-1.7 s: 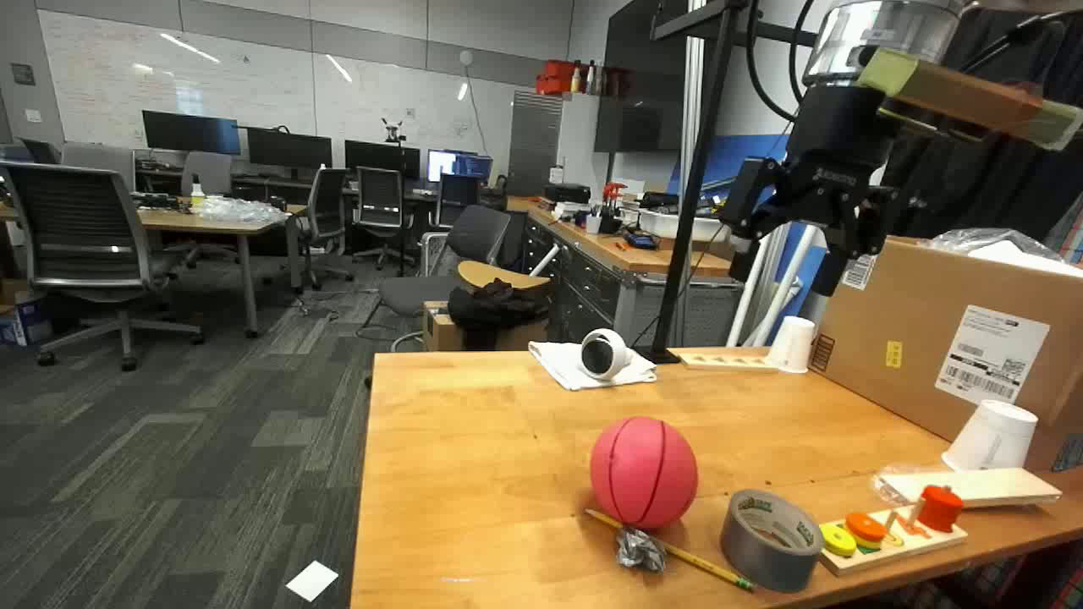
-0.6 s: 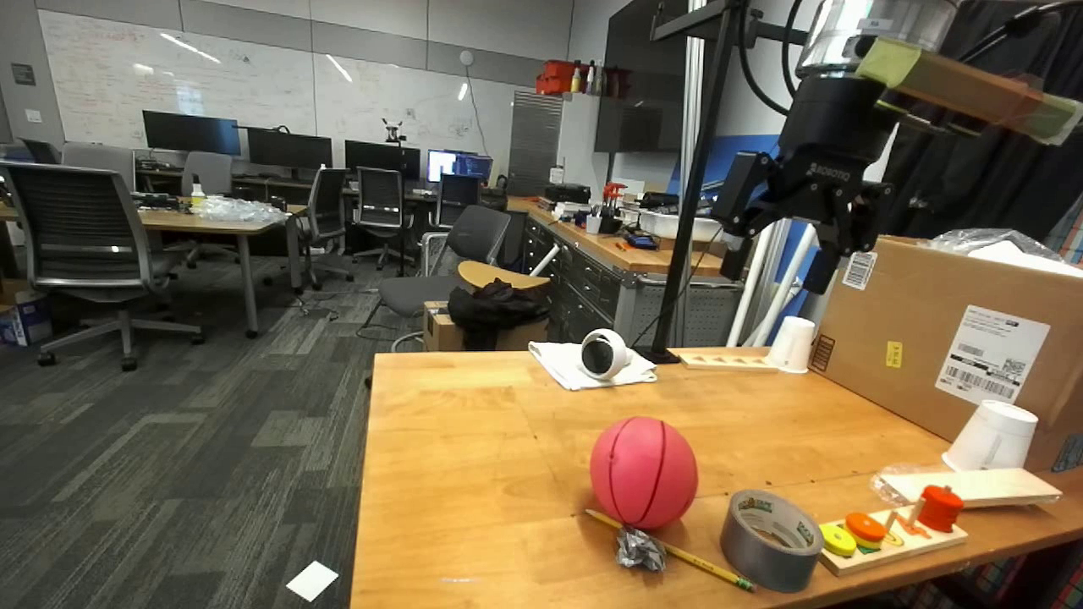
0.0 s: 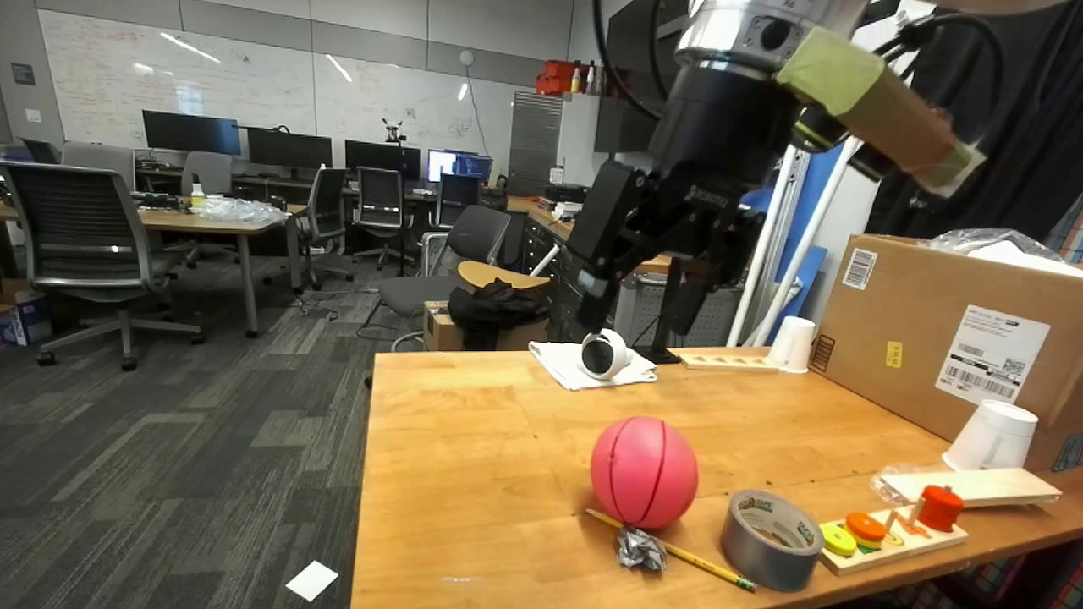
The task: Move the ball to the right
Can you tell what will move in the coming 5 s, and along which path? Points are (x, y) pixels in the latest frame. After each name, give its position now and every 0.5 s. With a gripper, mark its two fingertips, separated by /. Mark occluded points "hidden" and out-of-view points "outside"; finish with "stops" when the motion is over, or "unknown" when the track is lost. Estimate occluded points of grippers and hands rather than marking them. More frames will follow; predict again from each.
pink basketball: (643, 472) (643, 472) (644, 472) (676, 454) (726, 446) (772, 458) (795, 464) (790, 464) (803, 471) (808, 476) (810, 479)
gripper: (675, 327)/(595, 326) (579, 444)/(507, 476) (569, 506)/(513, 543) (669, 415)/(630, 438) (758, 277)/(725, 314) (721, 362)/(678, 402) (754, 449)/(704, 482) (777, 467)/(713, 486) (763, 469)/(687, 477) (818, 493)/(733, 502) (853, 500)/(764, 506)

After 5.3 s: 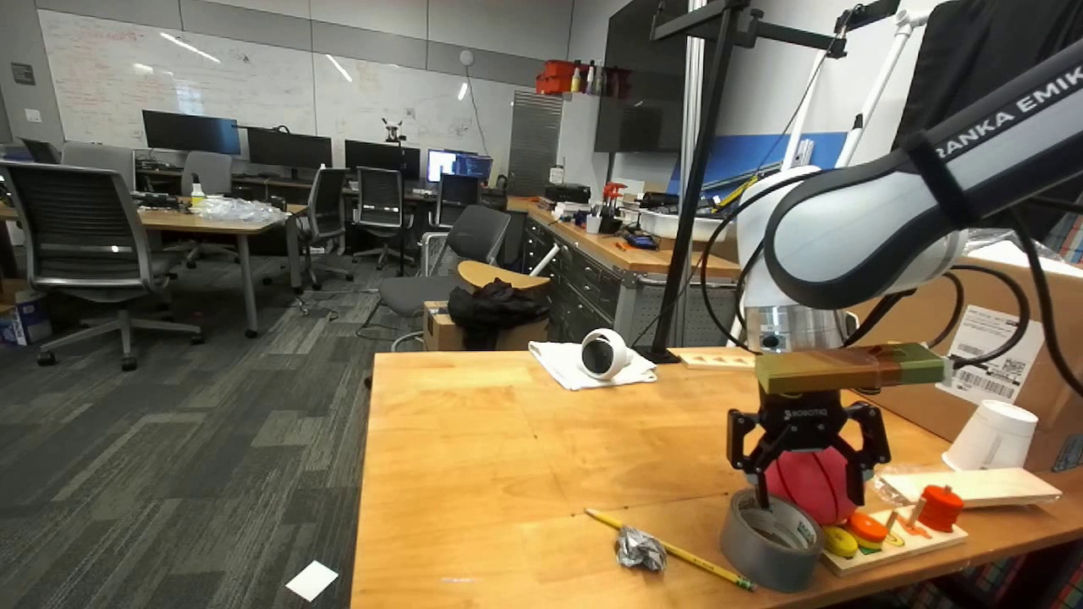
pink basketball: (809, 479) (829, 439) (909, 428) stops
gripper: (853, 500)/(767, 504) (908, 371)/(832, 388) (915, 285)/(831, 307) (825, 397)/(741, 412) (814, 445)/(734, 459) (883, 461)/(803, 474) (934, 428)/(859, 450) (974, 457)/(896, 476) (994, 460)/(914, 475) (986, 478)/(910, 501) (981, 463)/(904, 484)

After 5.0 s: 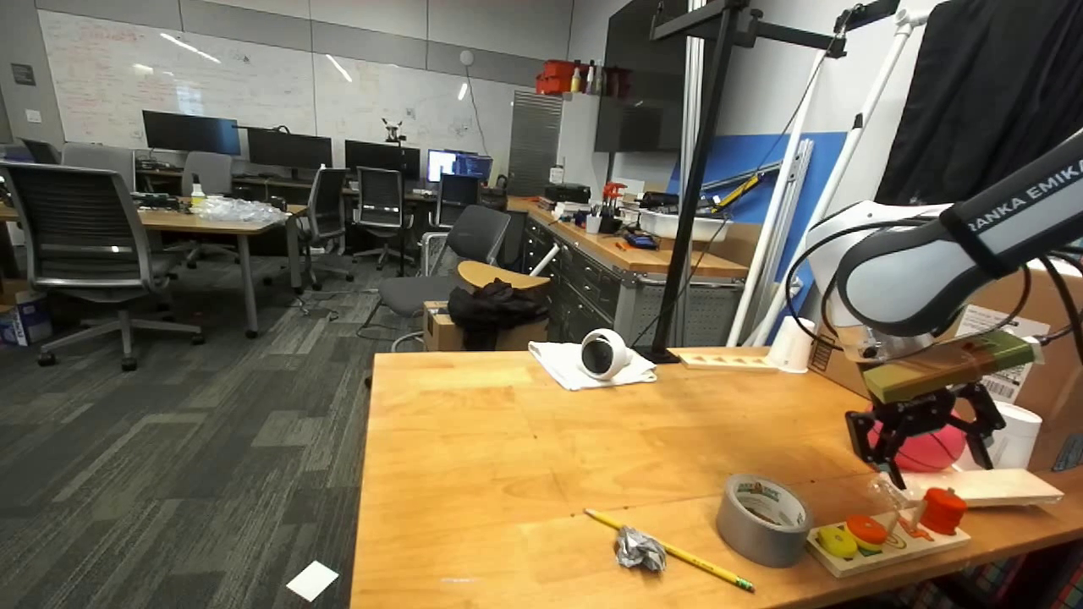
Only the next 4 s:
pink basketball: (915, 433) (915, 432) (887, 411) (901, 413) (916, 415) (926, 416) (926, 416) (932, 407) (940, 394)
gripper: (981, 463)/(904, 484) (956, 450)/(881, 462) (912, 361)/(846, 373) (883, 316)/(818, 324) (825, 381)/(761, 380) (866, 403)/(797, 407) (914, 424)/(843, 431) (931, 431)/(863, 438) (950, 398)/(885, 402)

